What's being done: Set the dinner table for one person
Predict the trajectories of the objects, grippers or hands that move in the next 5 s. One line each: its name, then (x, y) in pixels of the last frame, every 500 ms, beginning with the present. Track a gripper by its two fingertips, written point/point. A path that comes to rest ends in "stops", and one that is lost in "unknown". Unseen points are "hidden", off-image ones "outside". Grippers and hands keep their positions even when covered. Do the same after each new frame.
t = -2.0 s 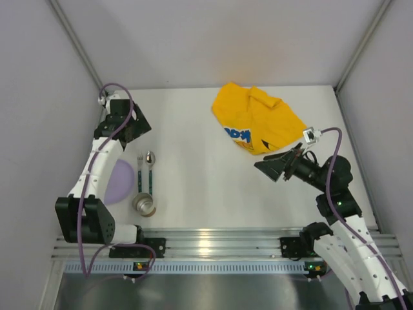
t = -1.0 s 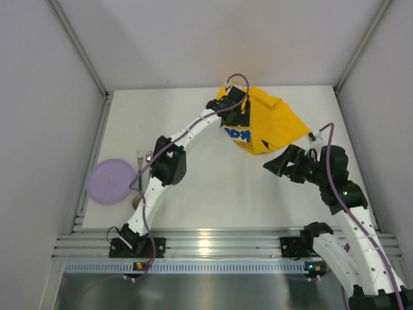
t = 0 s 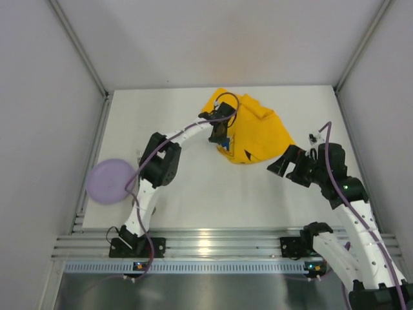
yellow cloth placemat: (248, 128) (234, 137) (232, 136) (227, 134) (220, 131) (213, 128) (207, 127) (198, 125) (193, 126) stops
robot's left gripper: (219, 142)/(219, 142) (190, 143)/(206, 146) (211, 131)/(227, 135) (211, 132)/(225, 135) (203, 128)/(213, 129) (197, 126)/(205, 126) (194, 123)/(199, 123) (185, 120)/(188, 119) (180, 118)/(180, 118) (192, 116)/(192, 116) (188, 109)/(188, 109)
robot's right gripper: (269, 167)/(286, 174) (265, 164)/(281, 171) (265, 164)/(283, 169) (268, 161)/(287, 165) (268, 161)/(287, 165) (267, 161)/(287, 164) (267, 160)/(286, 164) (266, 160)/(284, 164) (262, 160)/(281, 165) (236, 136)/(250, 142) (207, 155)/(221, 158)

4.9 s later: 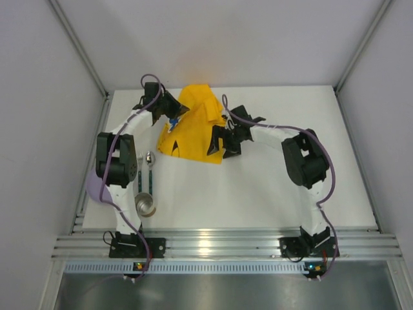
yellow cloth placemat: (194, 126) (192, 126) (213, 112) (224, 128) (223, 139) (228, 152) (228, 158) (228, 158) (228, 156) (228, 151) (228, 149)
robot's left gripper: (189, 109)/(189, 109) (187, 109)/(187, 109) (185, 84)/(185, 84) (168, 145)/(168, 145) (175, 166)/(175, 166) (176, 166)/(176, 166) (163, 149)/(177, 134) (167, 149)/(181, 137) (174, 148)/(188, 137) (176, 142)/(190, 132) (177, 129)/(191, 119)
robot's right gripper: (208, 154)/(223, 157) (207, 159)/(207, 159) (242, 109)/(242, 109) (285, 140)/(285, 140) (285, 156)/(285, 156) (288, 182)/(295, 185) (281, 145)/(302, 154) (264, 147)/(282, 156) (256, 142)/(272, 151) (256, 137)/(272, 146) (256, 127)/(271, 137)

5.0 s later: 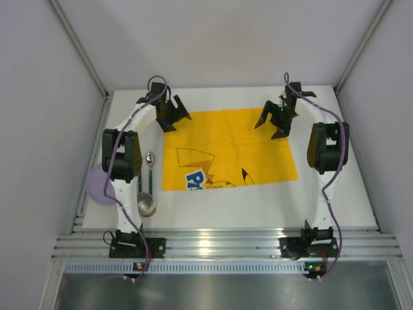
metal cup: (145, 205) (145, 205) (145, 205) (145, 205) (145, 205) (144, 201) (165, 176) (200, 146) (214, 147) (217, 148) (217, 148)
robot's left gripper: (177, 129)/(191, 119) (157, 130)/(174, 118) (143, 179)/(159, 167) (143, 194)/(157, 182) (146, 195)/(155, 187) (151, 192)/(152, 191) (163, 154)/(163, 154) (205, 126)/(205, 126) (220, 141)/(220, 141) (224, 141)/(234, 136) (199, 117)/(209, 110)
robot's right gripper: (256, 127)/(271, 137) (260, 122)/(276, 132) (259, 161)/(276, 170) (259, 164)/(277, 173) (260, 167)/(277, 176) (260, 168)/(278, 176) (250, 145)/(267, 151) (227, 134)/(247, 136) (242, 140)/(262, 143) (243, 141)/(264, 143) (235, 139)/(255, 141)

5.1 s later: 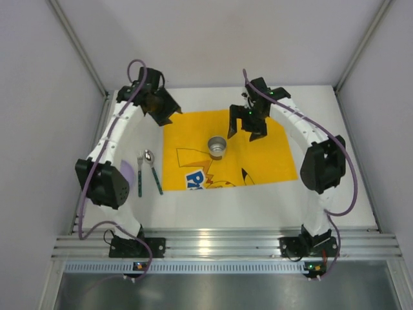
metal cup: (217, 148) (219, 146) (240, 130) (267, 112) (268, 119) stops
purple plate: (111, 181) (111, 181) (111, 181) (111, 181) (111, 181) (111, 181) (111, 182) (118, 178) (171, 146) (220, 155) (223, 147)
robot's left gripper: (173, 122)/(183, 113) (145, 156)/(154, 148) (134, 160)/(143, 151) (133, 161)/(142, 153) (130, 165)/(140, 157) (126, 169)/(134, 164) (130, 172)/(137, 168) (131, 175)/(131, 175) (196, 131)/(196, 131) (242, 156)/(242, 156) (236, 143)/(256, 145)
robot's right gripper: (229, 138)/(249, 140) (225, 145)/(237, 145) (235, 135)/(235, 135) (287, 107)/(287, 108) (269, 120)/(282, 124) (275, 117)/(296, 125) (278, 149)/(299, 155) (279, 149)/(301, 155) (279, 153)/(300, 161) (283, 162)/(305, 171) (282, 167)/(304, 175)

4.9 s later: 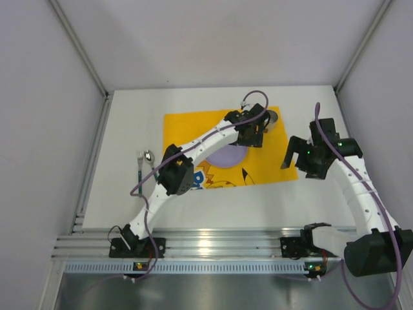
green-handled spoon: (154, 171) (154, 171) (154, 171) (154, 171) (160, 143) (178, 123) (189, 125) (196, 126) (233, 130) (257, 140) (254, 145)
robot's left gripper: (237, 144)/(255, 146) (158, 137)/(178, 128) (151, 178)/(167, 173) (151, 177)/(158, 174) (154, 163)/(155, 163) (179, 124)/(180, 123) (193, 128)/(194, 127) (191, 130)/(197, 126) (160, 136)/(179, 126) (152, 146)/(170, 136) (146, 149)/(164, 139)
robot's right gripper: (282, 167)/(305, 175) (280, 168)/(302, 176) (274, 165)/(296, 173) (274, 163)/(296, 170) (254, 145)/(275, 149) (205, 142)/(218, 145) (191, 140)/(200, 141) (198, 143)/(198, 143) (252, 142)/(252, 142) (258, 154)/(258, 154) (255, 159)/(255, 159)

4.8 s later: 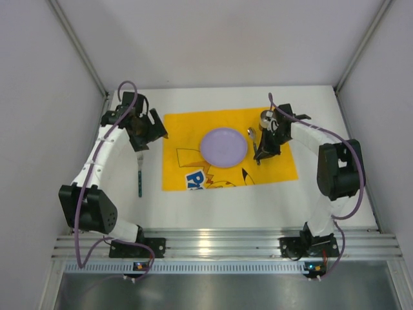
green-handled fork: (140, 173) (140, 173) (140, 173) (140, 173) (142, 173) (144, 152) (177, 152) (180, 148) stops
robot's left gripper: (149, 148)/(166, 137) (144, 152)/(162, 141) (136, 156)/(153, 145) (128, 180)/(146, 172) (144, 179)/(145, 178) (144, 160)/(145, 160) (179, 156)/(180, 156) (174, 151)/(186, 149) (148, 137)/(166, 131) (130, 162)/(145, 158) (139, 151)/(155, 150)
robot's right gripper: (256, 159)/(256, 159) (254, 158)/(255, 159) (255, 159)/(259, 161) (256, 156)/(261, 157) (258, 157)/(262, 158) (261, 157)/(264, 158) (258, 162)/(277, 167) (259, 166)/(279, 171) (260, 159)/(280, 164) (264, 144)/(284, 147) (262, 146)/(281, 150)

